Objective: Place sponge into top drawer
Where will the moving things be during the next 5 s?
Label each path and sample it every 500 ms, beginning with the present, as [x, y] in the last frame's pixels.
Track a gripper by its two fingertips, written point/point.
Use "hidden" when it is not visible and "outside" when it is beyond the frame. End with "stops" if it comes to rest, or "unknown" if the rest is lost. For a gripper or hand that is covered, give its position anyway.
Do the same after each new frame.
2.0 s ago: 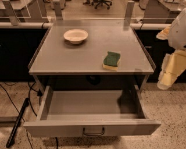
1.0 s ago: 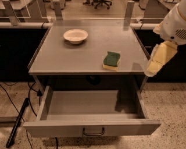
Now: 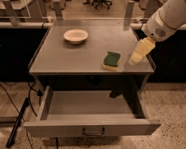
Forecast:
robot gripper with yellow fingers: [132, 63]/[142, 29] [130, 63]/[140, 30] [128, 64]/[137, 30] [124, 66]/[131, 33] [120, 66]/[126, 36] [116, 68]/[123, 40] [112, 70]/[120, 42] [109, 71]/[117, 43] [106, 71]/[115, 44] [108, 71]/[117, 45] [109, 71]/[117, 48]

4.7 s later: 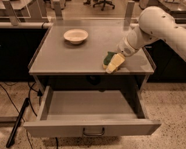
green and yellow sponge: [112, 61] [111, 60] [112, 59] [112, 58] [112, 58] [114, 59] [116, 62] [118, 66] [118, 72] [117, 75] [114, 85]
robot gripper with yellow fingers: [109, 72]/[117, 46] [110, 71]/[117, 49] [111, 69]/[116, 50] [111, 66]/[116, 51] [111, 66]/[116, 51] [113, 68]/[118, 51] [117, 71]/[120, 53] [120, 77]/[122, 56] [120, 83]/[121, 61] [120, 86]/[120, 63] [117, 98]/[116, 73]

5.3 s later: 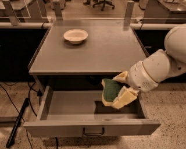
green and yellow sponge: [112, 93] [109, 100] [107, 101] [106, 100] [104, 98] [103, 99] [103, 99] [102, 100] [101, 101] [101, 102] [101, 103]
robot gripper with yellow fingers: [115, 107]/[114, 79] [111, 113]/[110, 86] [108, 113]/[109, 88] [107, 112]/[108, 87] [104, 109]/[106, 86] [104, 110]/[105, 87] [103, 110]/[105, 88] [102, 111]/[104, 90] [101, 111]/[103, 91] [100, 112]/[103, 92] [100, 113]/[103, 93]

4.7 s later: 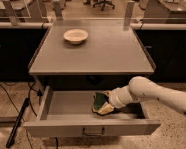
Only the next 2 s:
green and yellow sponge: [101, 103] [101, 103] [101, 104] [100, 105] [100, 107]
robot gripper with yellow fingers: [100, 113]/[103, 93] [100, 113]/[103, 93] [100, 114]/[103, 94] [101, 116]/[104, 93] [103, 118]/[106, 90]

